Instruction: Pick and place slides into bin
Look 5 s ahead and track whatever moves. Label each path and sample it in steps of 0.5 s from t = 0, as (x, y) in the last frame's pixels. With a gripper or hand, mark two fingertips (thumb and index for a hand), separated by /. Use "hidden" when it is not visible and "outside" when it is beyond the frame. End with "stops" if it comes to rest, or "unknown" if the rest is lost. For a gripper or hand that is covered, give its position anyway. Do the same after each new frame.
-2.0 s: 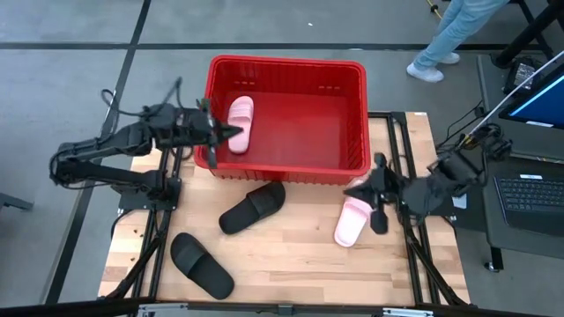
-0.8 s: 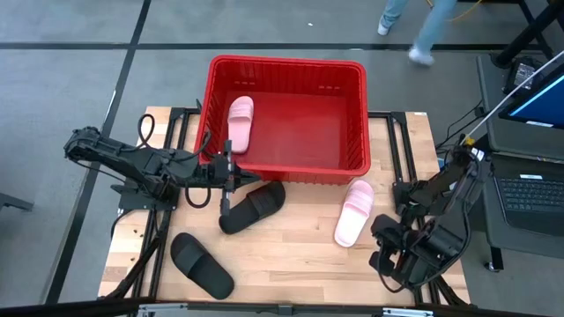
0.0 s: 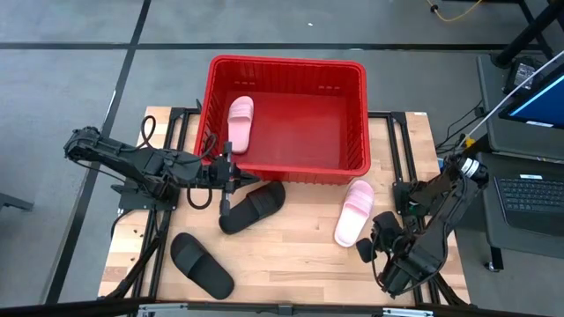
pink slide sandal: (354, 213) (354, 213) (354, 213) (354, 213) (354, 213) (354, 213) (354, 213) (353, 213) (346, 229) (336, 241) (323, 226)
robot's right gripper: (373, 230)/(377, 228) (369, 231)/(380, 226) (371, 220)/(381, 216) (363, 219)/(372, 215) (362, 216)/(371, 213) (364, 215)/(373, 211) (364, 214)/(372, 211) (367, 212)/(368, 211) (361, 220)/(361, 219) (348, 228)/(349, 228) (333, 223)/(334, 222)

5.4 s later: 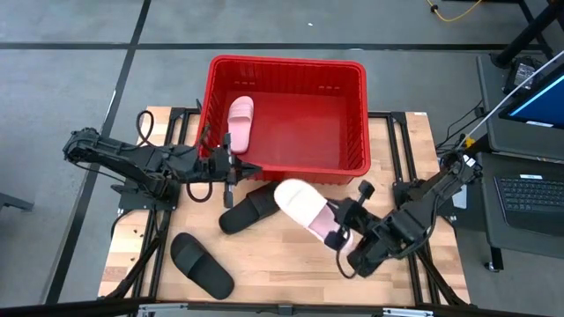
pink slide sandal: (313, 214) (305, 171) (300, 151) (296, 135) (296, 132) (295, 130) (294, 127) (293, 125) (292, 125) (284, 118) (276, 111)
robot's left gripper: (262, 168)/(262, 168) (261, 152)/(261, 152) (261, 145)/(261, 146) (262, 136)/(267, 146) (279, 127)/(286, 138) (281, 122)/(287, 132) (278, 116)/(285, 125) (278, 115)/(282, 121) (280, 117)/(280, 117) (275, 109)/(276, 109) (269, 98)/(270, 98)
robot's right gripper: (325, 200)/(325, 199) (319, 153)/(320, 152) (310, 131)/(311, 130) (312, 122)/(313, 122) (312, 120)/(312, 119) (311, 120)/(311, 119) (309, 121)/(310, 121) (308, 124)/(308, 123) (307, 125)/(307, 124) (303, 127)/(310, 122) (304, 127)/(311, 121)

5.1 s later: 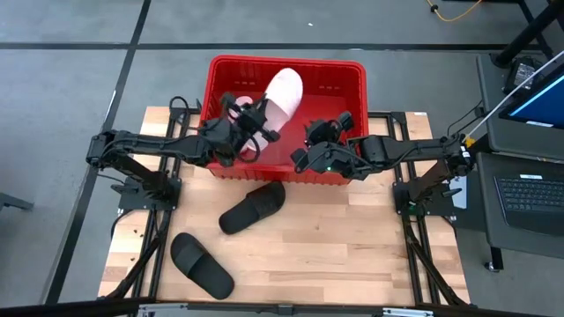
pink slide sandal: (274, 109) (273, 97) (272, 91) (271, 89) (271, 96) (270, 104) (268, 106) (267, 108) (266, 110) stops
robot's left gripper: (266, 93)/(266, 93) (261, 80)/(261, 80) (257, 73)/(258, 74) (260, 77)/(260, 77) (261, 84)/(261, 84) (259, 92)/(259, 92) (258, 95)/(258, 95) (259, 99)/(259, 99) (257, 101)/(257, 101) (257, 101)/(257, 101) (255, 105)/(255, 105)
robot's right gripper: (305, 126)/(309, 122) (318, 107)/(318, 107) (336, 104)/(337, 104) (339, 86)/(339, 86) (328, 92)/(328, 92) (321, 106)/(321, 105) (322, 109)/(322, 108) (323, 111)/(323, 110) (323, 111)/(323, 110) (322, 111)/(322, 110) (317, 112)/(317, 112)

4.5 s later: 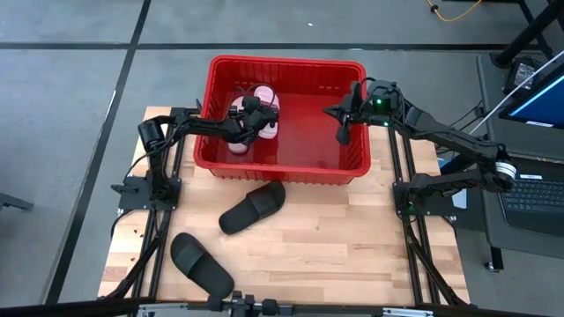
robot's left gripper: (257, 101)/(257, 101) (255, 105)/(255, 105) (255, 106)/(256, 106) (255, 106)/(256, 106) (254, 106)/(258, 107) (258, 110)/(262, 110) (259, 109)/(263, 110) (254, 114)/(258, 115) (257, 105)/(260, 106) (258, 107)/(261, 108) (260, 109)/(264, 110)

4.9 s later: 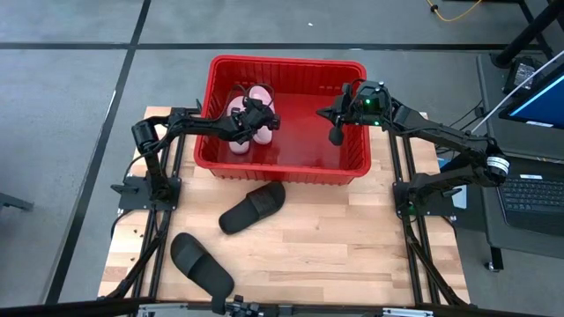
robot's left gripper: (260, 109)/(264, 110) (262, 101)/(265, 102) (267, 102)/(267, 102) (262, 96)/(262, 96) (265, 92)/(265, 92) (262, 97)/(262, 97) (249, 101)/(249, 101) (254, 106)/(254, 106) (258, 107)/(258, 107) (258, 105)/(259, 107) (254, 102)/(257, 105)

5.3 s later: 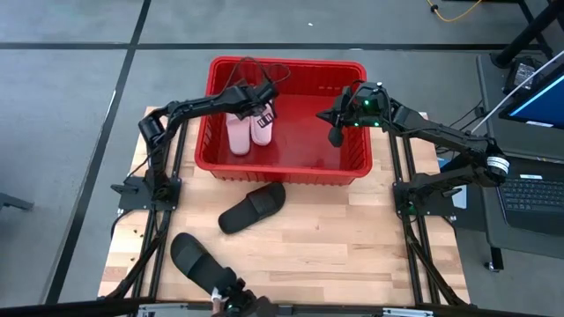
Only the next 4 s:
hand on the left: (224, 311)/(217, 297) (224, 311)/(220, 295) (224, 310)/(222, 293) (225, 309)/(225, 291) (227, 306)/(227, 288) (227, 306)/(228, 289) stops
robot's left gripper: (255, 99)/(257, 103) (265, 106)/(268, 112) (265, 106)/(267, 115) (262, 106)/(262, 114) (261, 105)/(261, 113) (261, 104)/(261, 108) (261, 106)/(261, 106) (266, 107)/(266, 107) (267, 102)/(267, 102)

